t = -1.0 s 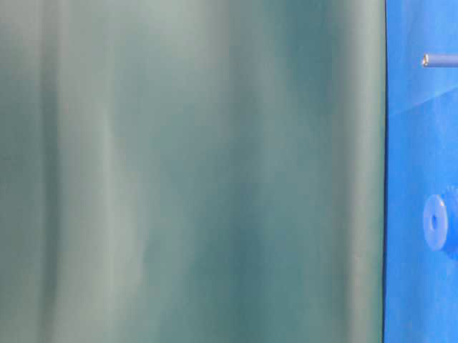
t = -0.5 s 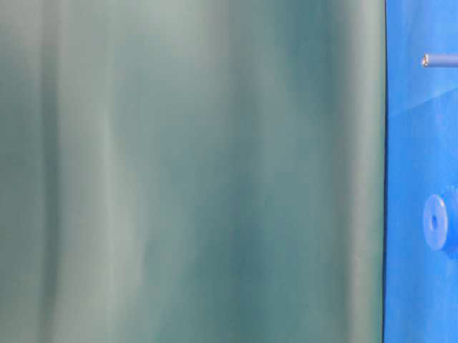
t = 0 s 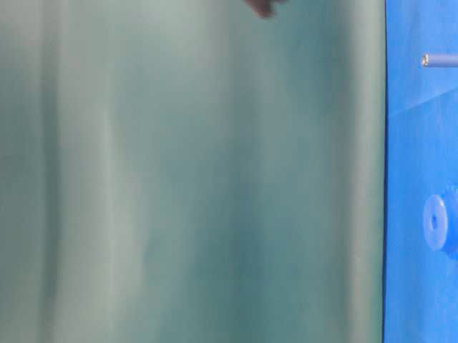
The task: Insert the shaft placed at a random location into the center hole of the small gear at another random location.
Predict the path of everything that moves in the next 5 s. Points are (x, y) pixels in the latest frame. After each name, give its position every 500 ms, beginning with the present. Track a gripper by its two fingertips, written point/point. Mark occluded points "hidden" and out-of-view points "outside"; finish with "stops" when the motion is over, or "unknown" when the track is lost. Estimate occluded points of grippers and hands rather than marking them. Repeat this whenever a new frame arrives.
light blue metal shaft: (452, 61) (452, 61) (452, 61) (452, 61) (418, 61) (386, 58) (384, 92) (384, 179) (393, 198) (402, 217) (398, 218)
black robot gripper: (282, 0)/(267, 15) (405, 51)/(378, 51) (437, 63)/(407, 61) (441, 67)/(424, 66) (400, 67)/(394, 66) (367, 65)/(363, 66) (366, 99)/(362, 99) (367, 186)/(364, 185) (376, 207)/(373, 205) (385, 227)/(381, 224) (381, 228)/(377, 226)

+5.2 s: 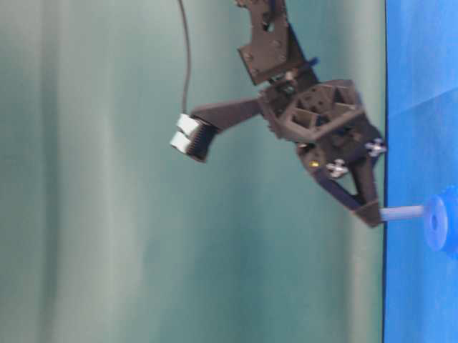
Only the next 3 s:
light blue metal shaft: (393, 214) (364, 220) (413, 222) hidden hidden hidden hidden
black robot gripper: (376, 224)/(372, 222) (348, 228)/(344, 226) (396, 232)/(391, 229) (417, 229)/(413, 227) (431, 230)/(428, 228) (431, 232)/(425, 227) (432, 232)/(421, 224)

